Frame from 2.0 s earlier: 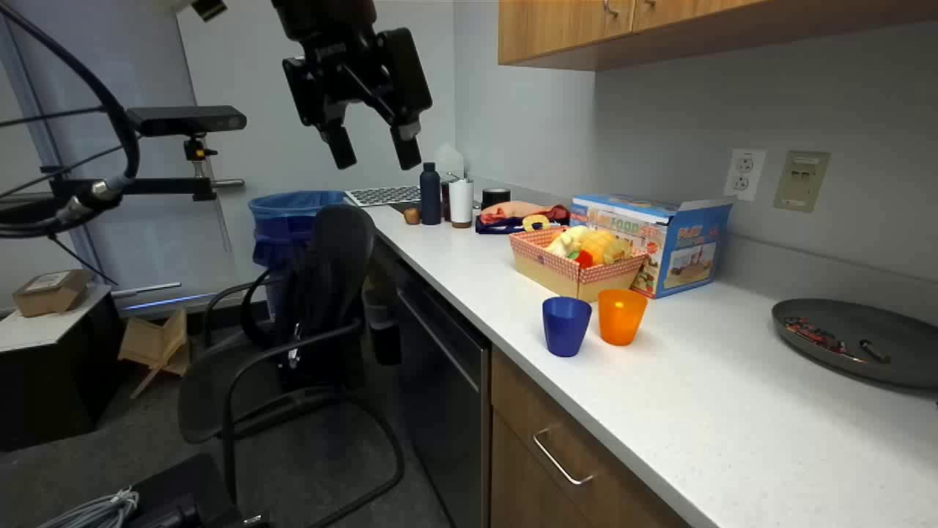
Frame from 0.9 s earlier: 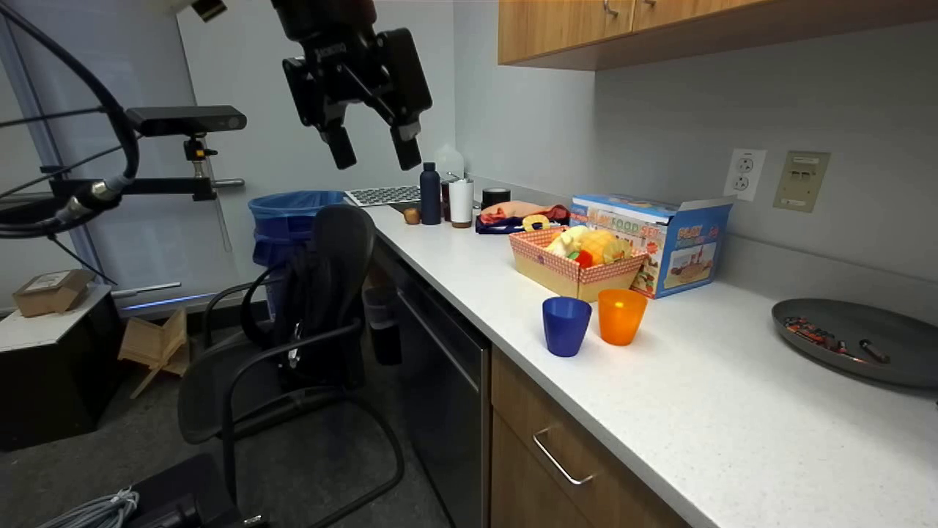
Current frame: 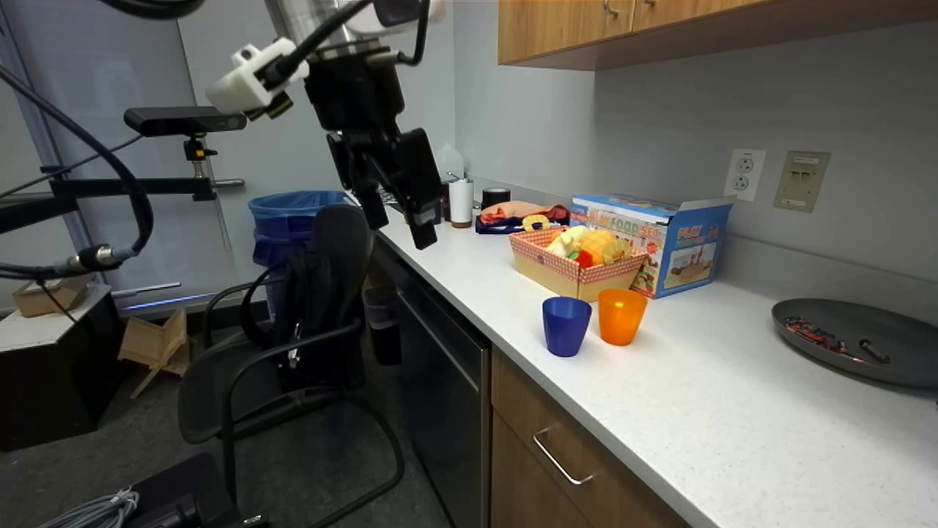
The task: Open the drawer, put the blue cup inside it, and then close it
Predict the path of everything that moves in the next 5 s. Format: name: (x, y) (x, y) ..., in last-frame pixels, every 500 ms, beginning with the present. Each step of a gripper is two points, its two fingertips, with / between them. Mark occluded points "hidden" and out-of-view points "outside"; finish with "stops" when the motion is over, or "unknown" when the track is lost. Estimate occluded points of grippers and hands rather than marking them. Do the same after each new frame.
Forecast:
gripper: (428, 242)/(384, 226) (444, 324)/(411, 295) (460, 374)/(431, 337) (461, 375)/(433, 338) (468, 402)/(451, 357) (474, 435)/(465, 383) (475, 435)/(465, 383) (476, 483)/(478, 422) outside/(514, 465) (558, 527)/(565, 460) (538, 496)/(548, 441)

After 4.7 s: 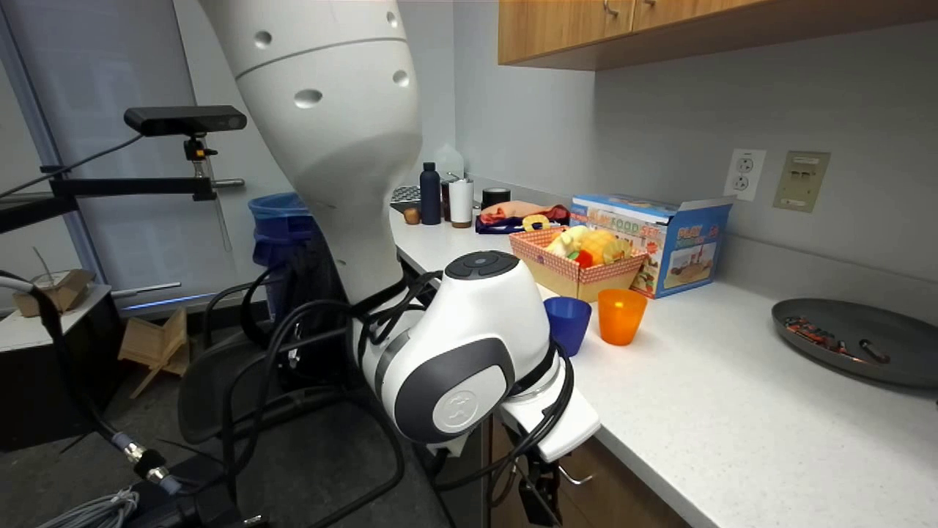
gripper: (554, 518)/(562, 455) (523, 478)/(533, 428) (529, 484)/(533, 433) (529, 484)/(532, 433) (531, 476)/(535, 424) (528, 490)/(534, 435) outside/(556, 467) outside/(571, 467) (554, 527)/(565, 467) (548, 526)/(561, 467) outside/(531, 480)

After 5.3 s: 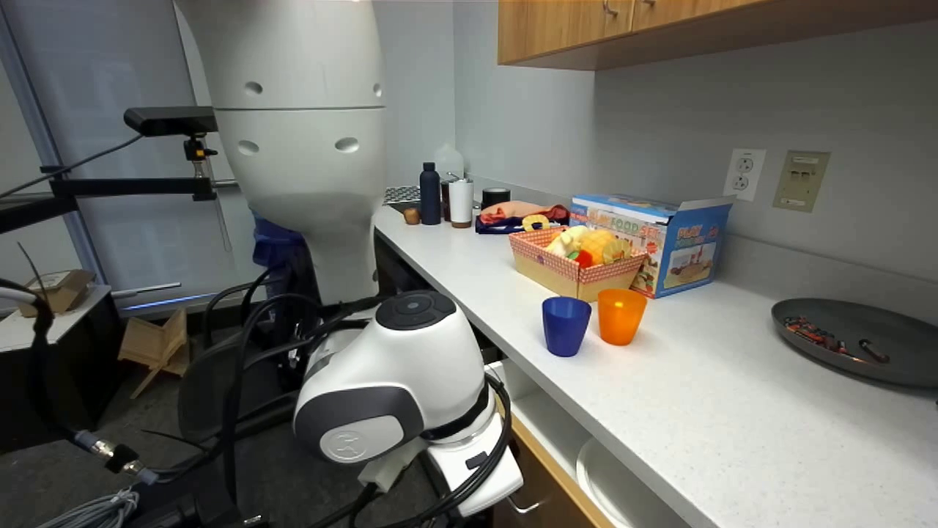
wooden drawer with metal handle: (548, 463) (536, 463) stops
gripper: outside/(509, 490) outside/(483, 501) outside/(467, 476) (480, 523)/(461, 468) (483, 524)/(453, 471) (486, 526)/(454, 473) (488, 523)/(455, 471) (500, 500)/(464, 453) (510, 452)/(470, 413) (524, 393)/(486, 362) (533, 398)/(494, 364)

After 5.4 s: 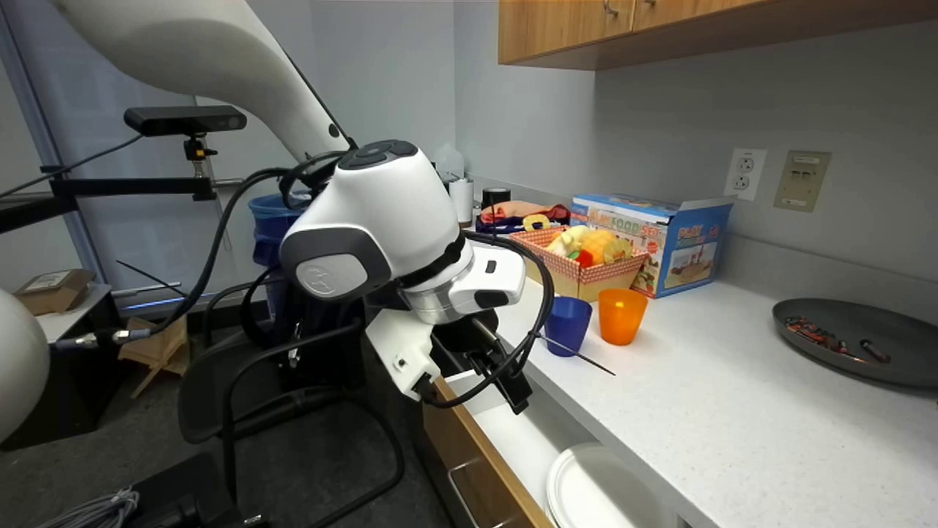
wooden drawer with metal handle: (529, 463) (529, 463) (529, 463) (529, 463) (520, 465) (498, 466) stops
gripper: (519, 406)/(483, 371) (512, 415)/(480, 380) (509, 420)/(480, 383) (513, 460)/(486, 419) (505, 498)/(477, 454) outside/(441, 494) (492, 519)/(455, 477) (512, 433)/(462, 415) (528, 370)/(472, 365) (528, 362)/(473, 357) (555, 327)/(498, 334)

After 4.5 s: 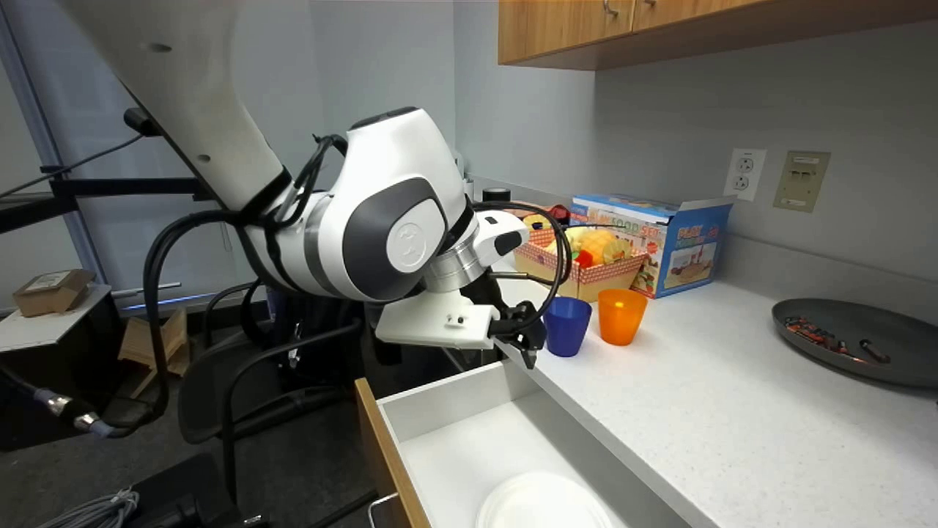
gripper: (528, 361)/(473, 357) (557, 324)/(499, 333) (541, 294)/(487, 316) (536, 277)/(485, 304) (537, 270)/(486, 296) (541, 272)/(490, 296) (539, 277)/(488, 301) (533, 285)/(483, 308) (531, 287)/(481, 309) (535, 290)/(487, 314) (540, 287)/(493, 313)

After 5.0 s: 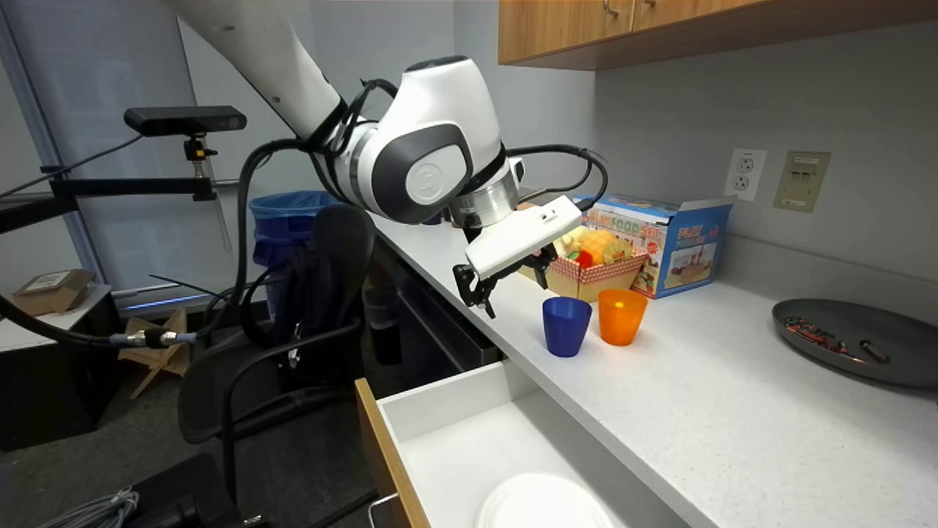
blue plastic cup: (566, 326) (566, 326) (566, 326) (566, 326) (566, 326) (566, 326) (566, 326) (564, 321) (554, 314) (541, 320) (497, 349)
gripper: (540, 287)/(493, 313) (543, 265)/(502, 298) (529, 260)/(496, 292) (525, 266)/(500, 300) (543, 290)/(536, 327) (554, 292)/(555, 326) (568, 307)/(573, 339) (558, 312)/(559, 326) (553, 315)/(553, 317) (549, 323)/(549, 324) (495, 345)/(494, 347)

